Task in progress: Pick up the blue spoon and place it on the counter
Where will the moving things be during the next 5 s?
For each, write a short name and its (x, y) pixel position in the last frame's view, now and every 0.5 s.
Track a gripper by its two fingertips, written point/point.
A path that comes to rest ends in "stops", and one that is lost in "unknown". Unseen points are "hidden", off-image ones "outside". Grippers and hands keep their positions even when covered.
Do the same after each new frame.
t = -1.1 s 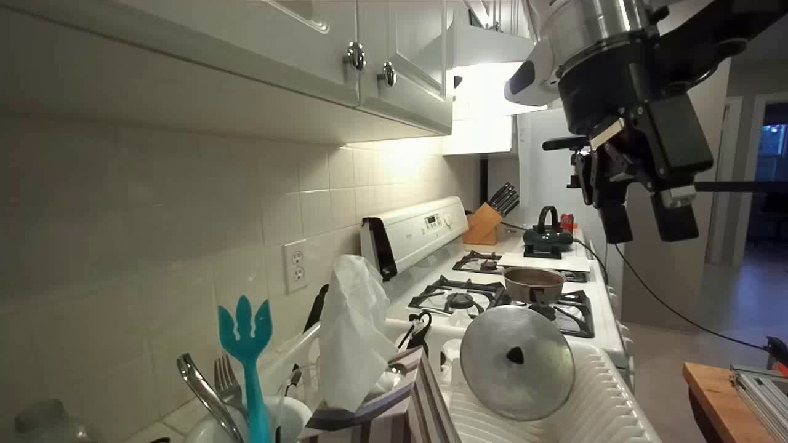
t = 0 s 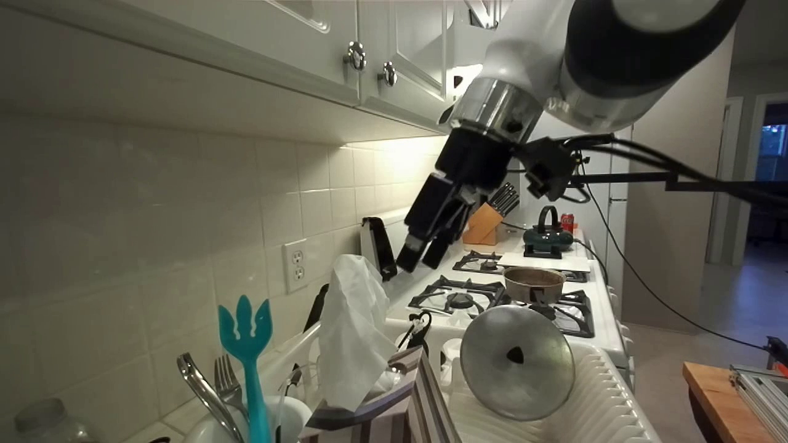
blue plastic spoon: (252, 375) (252, 375) (252, 375) (252, 375) (252, 375) (252, 375) (249, 375) (242, 372) (253, 359) (267, 347) (256, 372)
gripper: (427, 266)/(402, 269) (391, 334)/(349, 341) (368, 344)/(314, 335) (361, 333)/(311, 327) (330, 340)/(284, 341) (298, 361)/(256, 366) (263, 387)/(241, 391) (245, 387)/(238, 388) (256, 365)/(248, 365) (289, 297)/(283, 294) (340, 268)/(334, 264)

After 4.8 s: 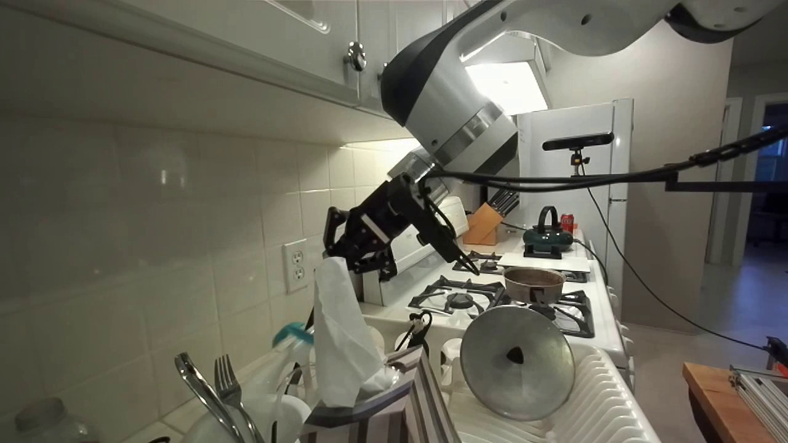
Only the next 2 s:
blue plastic spoon: (265, 367) (244, 381) (237, 387) stops
gripper: (323, 280)/(317, 276) (356, 265)/(351, 260) (376, 329)/(353, 311) (371, 342)/(333, 331) (371, 351)/(334, 355)

